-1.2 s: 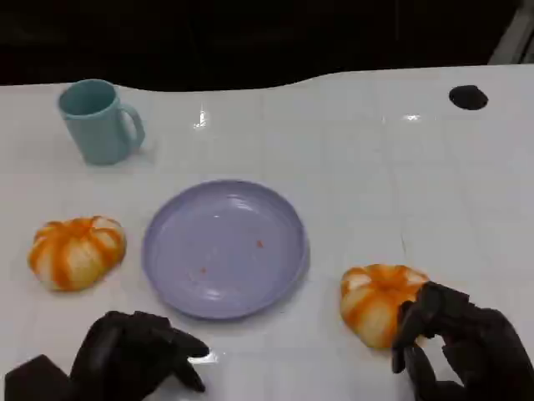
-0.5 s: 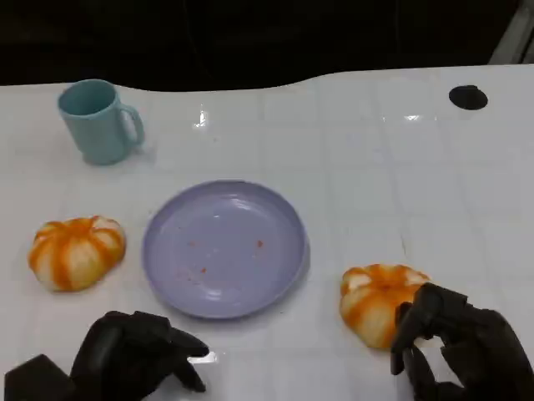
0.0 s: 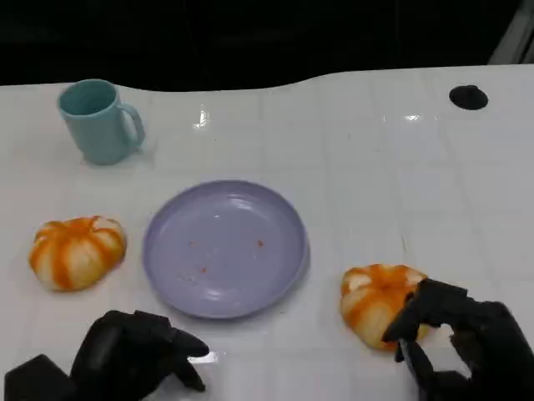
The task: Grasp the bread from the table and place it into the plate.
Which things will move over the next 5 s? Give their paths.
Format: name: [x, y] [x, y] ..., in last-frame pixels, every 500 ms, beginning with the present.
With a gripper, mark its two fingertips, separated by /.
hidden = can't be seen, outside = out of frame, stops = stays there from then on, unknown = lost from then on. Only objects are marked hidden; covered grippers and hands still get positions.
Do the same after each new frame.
orange striped bread roll: [385, 306] [385, 306] [385, 306] [384, 305] [382, 304] [382, 300] [382, 294] [365, 269] [321, 246] [282, 232] [252, 234]
right gripper: [403, 341]/[384, 339] [405, 353]/[370, 312] [408, 365]/[356, 285] [407, 366]/[351, 274] [405, 360]/[353, 273] [398, 348]/[357, 272] [389, 332]/[362, 271] [365, 307]/[347, 245] [324, 284]/[305, 221] [287, 268]/[262, 209] [260, 266]/[232, 202]

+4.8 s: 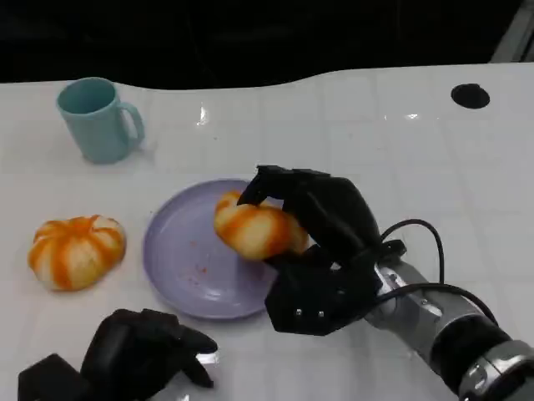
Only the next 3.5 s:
orange striped bread roll: [260, 226] [239, 246] [225, 272] stops
left gripper: [212, 386]/[216, 347] [214, 392]/[218, 354] [221, 399]/[226, 363] [231, 399]/[235, 366] [229, 399]/[233, 369] [219, 399]/[222, 369] [208, 399]/[209, 366] [204, 399]/[205, 363]
right gripper: [265, 260]/[238, 203] [253, 274]/[223, 202] [262, 290]/[228, 210] [311, 283]/[286, 218] [372, 308]/[349, 297] [409, 340]/[389, 343] [405, 355]/[387, 360] [405, 357]/[387, 361]

